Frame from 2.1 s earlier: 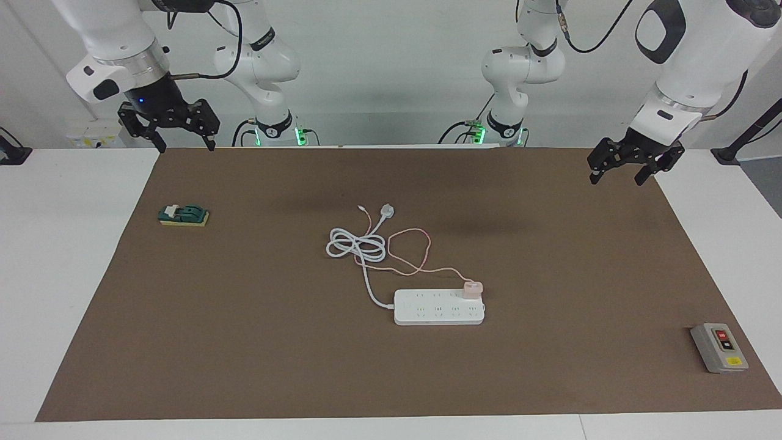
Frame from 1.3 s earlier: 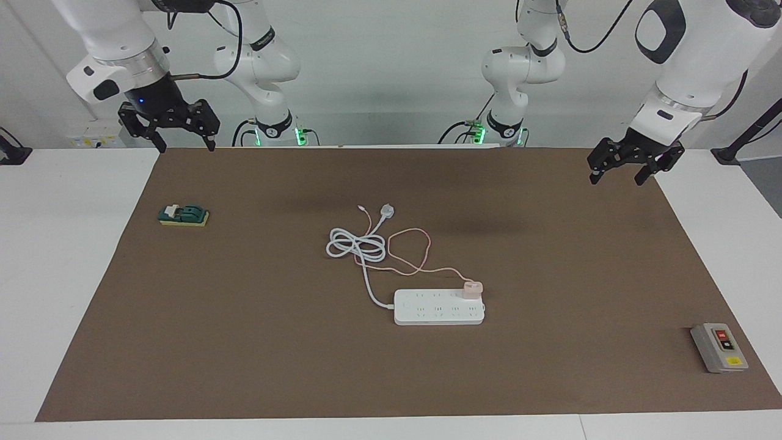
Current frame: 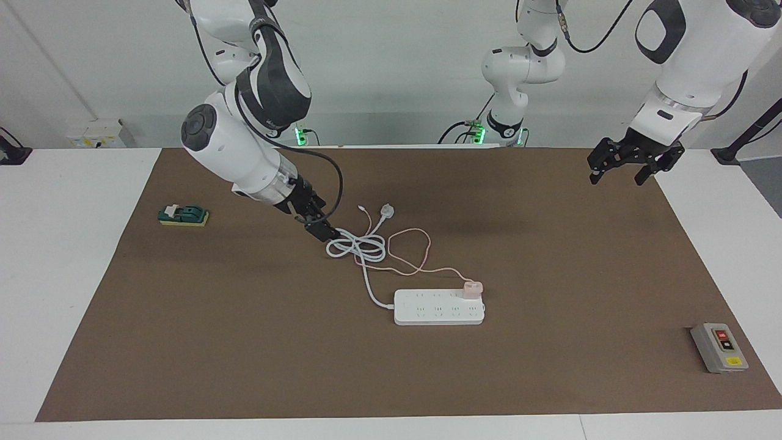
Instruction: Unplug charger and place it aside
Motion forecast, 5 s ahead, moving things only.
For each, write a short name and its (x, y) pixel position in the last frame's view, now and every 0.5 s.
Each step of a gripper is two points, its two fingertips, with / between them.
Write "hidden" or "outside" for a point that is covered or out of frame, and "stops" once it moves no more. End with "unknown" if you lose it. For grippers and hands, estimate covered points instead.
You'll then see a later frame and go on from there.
robot's left gripper: (596, 180)/(638, 181) (608, 179)/(649, 179) (616, 187)/(660, 187) (615, 195)/(651, 187) (616, 204)/(625, 180) (595, 208)/(588, 179) (536, 235)/(528, 205) (512, 266)/(506, 235) (495, 268)/(489, 237) (489, 291)/(480, 259) (488, 300)/(478, 267)
robot's right gripper: (323, 207)/(336, 235) (373, 240)/(375, 274) (394, 255)/(395, 289) (409, 275)/(413, 309) (410, 287)/(414, 321) stops

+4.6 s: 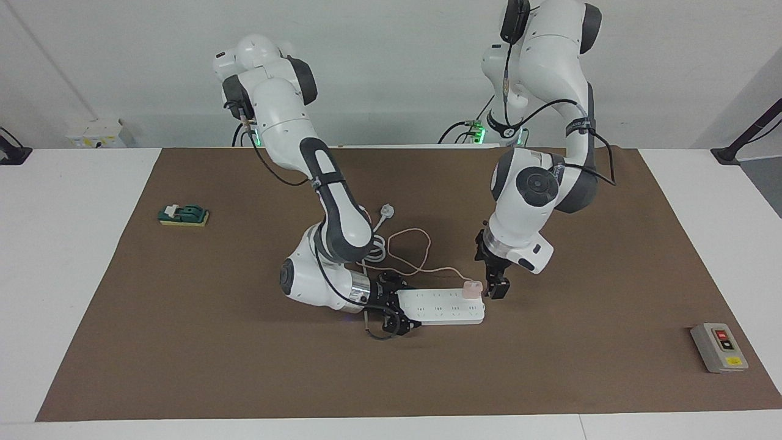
pink charger: (473, 290) (473, 290) (473, 290) (473, 290) (473, 290) (473, 290) (472, 290) (472, 289) (474, 283) (488, 266) (531, 254)
robot's left gripper: (489, 295)/(480, 262) (486, 300)/(477, 267) (477, 298)/(467, 266) (476, 299)/(466, 267) (474, 302)/(465, 270) (475, 302)/(466, 272) (473, 298)/(469, 286) (473, 297)/(469, 286) (475, 294)/(472, 282) (485, 277)/(481, 265) (526, 257)/(529, 246)

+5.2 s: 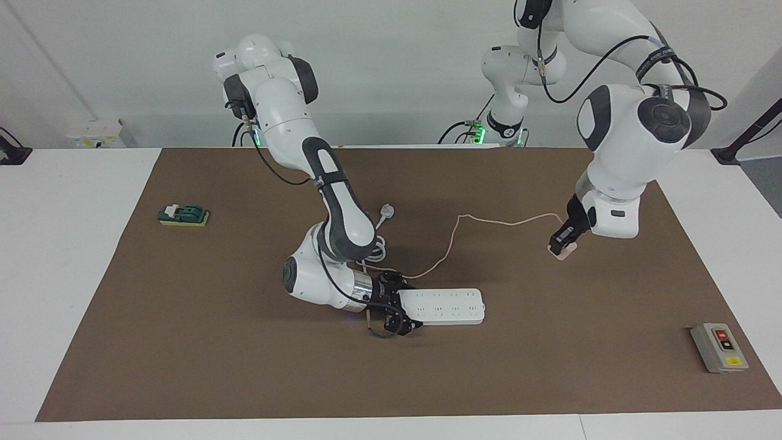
pink charger: (563, 249) (605, 248) (616, 240) (614, 218) (578, 221) (568, 227) (581, 224) stops
robot's left gripper: (551, 252)/(559, 244) (598, 246)/(612, 245) (606, 238)/(619, 237) (607, 213)/(619, 215) (567, 220)/(578, 223) (562, 227)/(572, 229) (579, 229)/(601, 230) (616, 237)/(650, 237) (639, 225)/(677, 223) (647, 191)/(686, 186) (615, 173)/(655, 169)
robot's right gripper: (414, 292)/(420, 323) (410, 291)/(416, 323) (389, 284)/(394, 317) (351, 259)/(357, 292) (312, 232)/(322, 262) (237, 216)/(263, 231) (169, 201)/(211, 201) (129, 165)/(175, 162) (141, 148)/(186, 146) (142, 146)/(189, 145) (137, 141)/(184, 141)

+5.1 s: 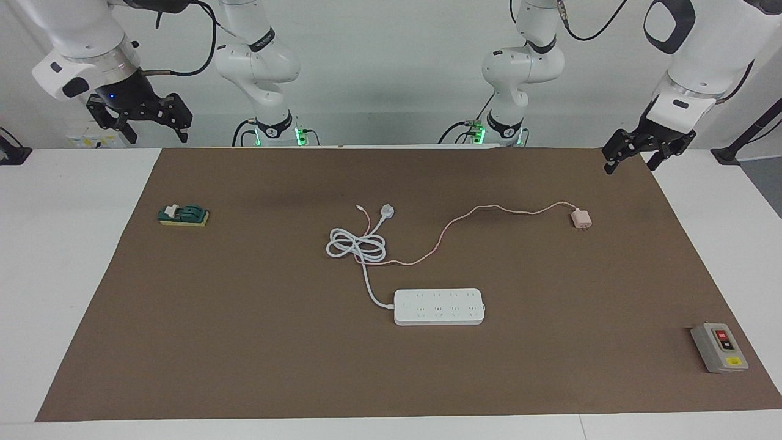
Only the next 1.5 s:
robot's left gripper: (611, 170)/(650, 167) (597, 170)/(638, 167) (591, 173)/(631, 171) (590, 173)/(630, 170)

